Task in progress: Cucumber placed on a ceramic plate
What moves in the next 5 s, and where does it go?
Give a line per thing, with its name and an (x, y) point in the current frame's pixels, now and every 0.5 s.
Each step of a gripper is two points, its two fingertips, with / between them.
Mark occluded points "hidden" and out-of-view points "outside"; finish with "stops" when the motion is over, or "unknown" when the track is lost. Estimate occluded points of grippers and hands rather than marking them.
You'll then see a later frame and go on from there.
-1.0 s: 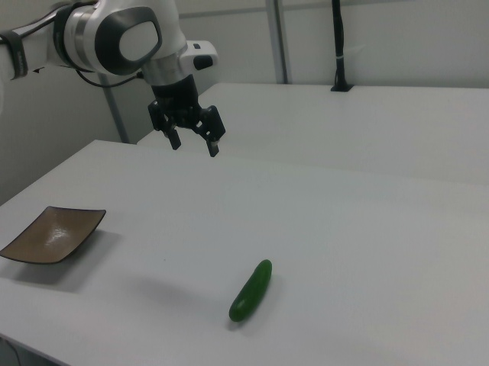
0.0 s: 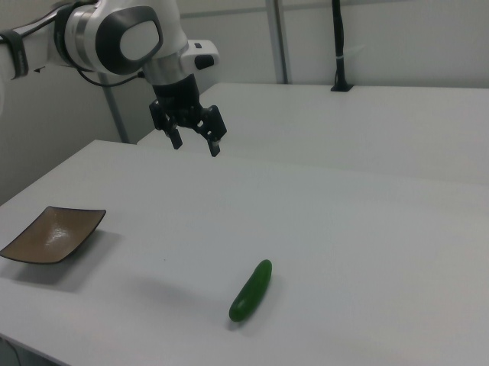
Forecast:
green cucumber: (251, 291) (251, 291) (251, 291) (251, 291) (251, 291) (251, 291) (251, 291) (251, 288) (250, 278) (248, 269) (228, 227)
gripper: (215, 155)/(181, 149) (222, 168)/(182, 166) (221, 196)/(182, 191) (228, 234)/(189, 228) (239, 257)/(201, 250) (260, 279)/(224, 273) (273, 295)/(239, 288) (274, 302)/(243, 296) (267, 303)/(252, 299) (264, 285)/(249, 282) (247, 223)/(231, 222)

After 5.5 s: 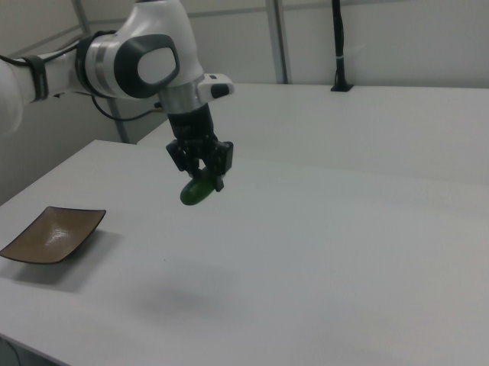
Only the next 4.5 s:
green cucumber: (205, 182) (156, 172) (113, 170) (81, 186) (52, 202) (48, 227) (51, 231) (54, 235) stops
gripper: (221, 191)/(205, 190) (179, 177)/(164, 176) (116, 172)/(102, 171) (68, 183)/(55, 180) (62, 211)/(50, 209) (57, 235)/(46, 232) (57, 239)/(45, 236) (61, 238)/(40, 234) (70, 210)/(47, 205) (90, 166)/(71, 156)

